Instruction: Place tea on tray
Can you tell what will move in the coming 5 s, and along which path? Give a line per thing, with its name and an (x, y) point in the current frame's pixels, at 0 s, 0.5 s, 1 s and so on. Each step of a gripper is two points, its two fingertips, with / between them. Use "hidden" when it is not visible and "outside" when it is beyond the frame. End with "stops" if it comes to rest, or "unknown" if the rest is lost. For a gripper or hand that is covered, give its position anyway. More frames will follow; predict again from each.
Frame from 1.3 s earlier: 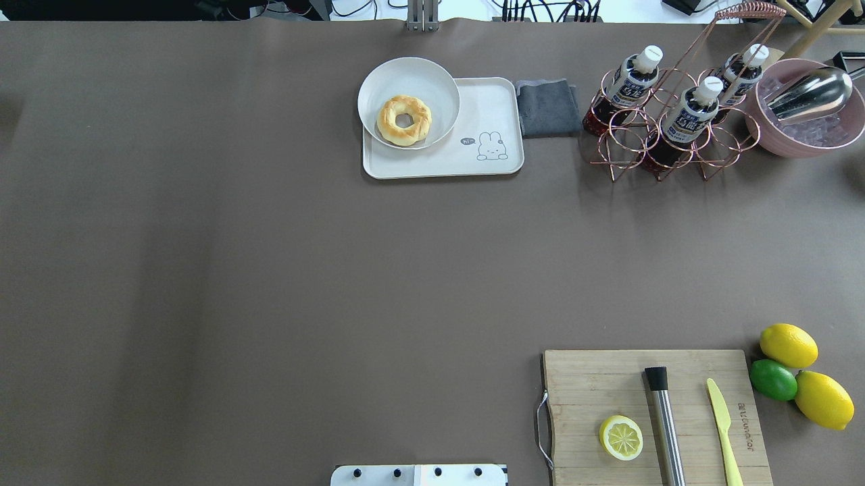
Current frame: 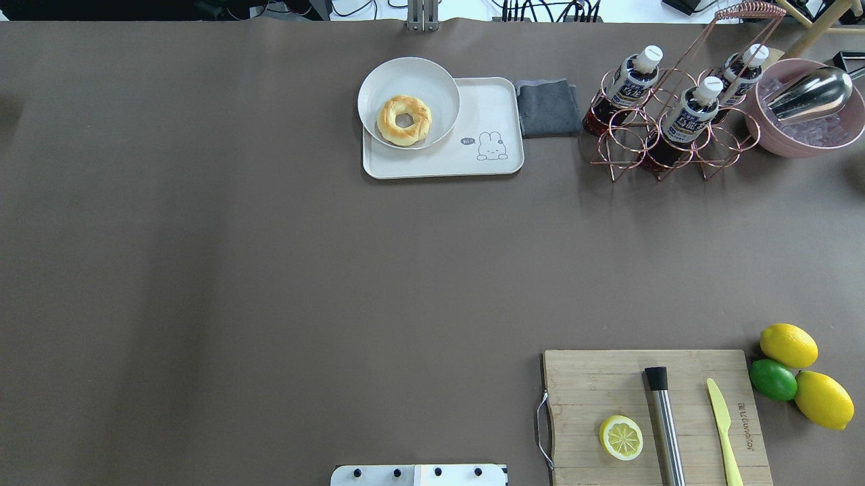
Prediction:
robot's left gripper: outside outside outside outside outside outside outside/(1, 167) stops
robot's right gripper: outside outside outside outside (832, 171)/outside (707, 122)/(762, 128) (686, 109)/(741, 113) (688, 99)/(737, 100) (696, 92)/(731, 93) stops

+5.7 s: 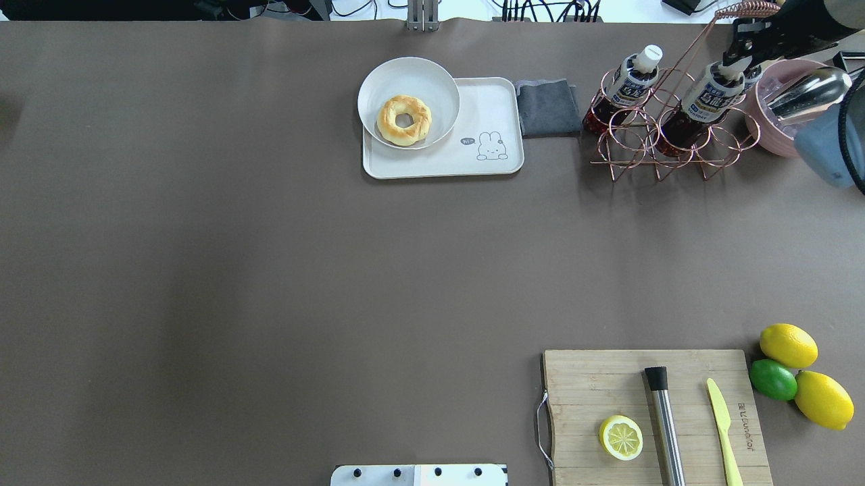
tea bottle with white cap: (701, 107) (713, 78) (679, 69) (538, 116) (444, 205) (426, 228) (408, 251) (402, 254) stops
robot's left gripper: outside outside/(1, 171) outside/(6, 172) outside/(13, 170) outside/(12, 180) outside/(7, 191) outside/(6, 192) outside/(4, 191) outside/(4, 191) outside/(7, 184) (23, 145)/(65, 153)
robot's right gripper: (722, 65)/(742, 67) (755, 16)/(778, 19) outside (518, 79)/(543, 85) (429, 167)/(452, 171) (397, 206)/(419, 209) (392, 215)/(414, 218) (388, 217)/(410, 220) (379, 213)/(416, 218) (392, 162)/(457, 176) (519, 138)/(584, 146)

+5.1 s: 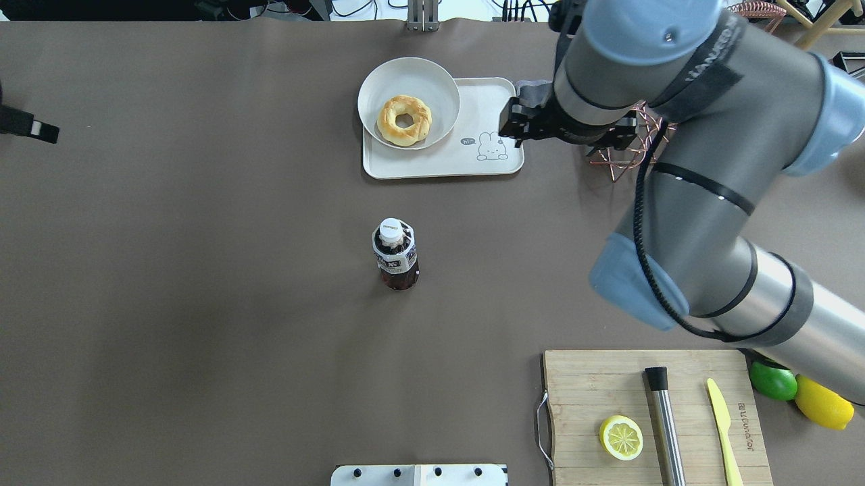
tea bottle with white cap: (396, 255) (396, 255) (396, 255) (396, 255) (396, 255) (396, 255) (396, 255) (396, 254) (404, 244) (426, 218) (448, 193)
robot's left gripper: (37, 145)/(79, 151) (185, 157)/(232, 155) (298, 188)/(361, 188) (354, 216)/(417, 220) (352, 207)/(413, 212) (370, 236)/(427, 239) (371, 233)/(419, 235) (372, 230)/(416, 231) (378, 224)/(406, 225) (391, 200)/(412, 200) (459, 124)/(482, 122)
robot's right gripper: (533, 137)/(597, 144) (672, 149)/(731, 151) (855, 190)/outside outside outside outside outside outside outside outside outside

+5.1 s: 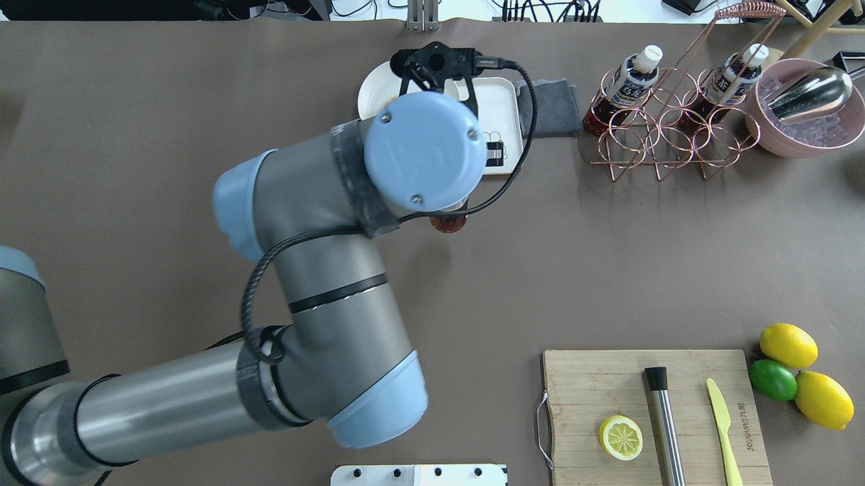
tea bottle with white cap: (450, 190) hidden hidden hidden hidden hidden hidden (494, 98) stops
robot's left gripper: (467, 115)/(490, 113) (516, 54)/(539, 53) (515, 36)/(536, 36) (499, 37)/(519, 38) (494, 49)/(513, 50) (497, 52)/(516, 53) (493, 43)/(525, 44) (432, 2)/(493, 4) (250, 21)/(308, 32) (51, 44)/(103, 68) outside

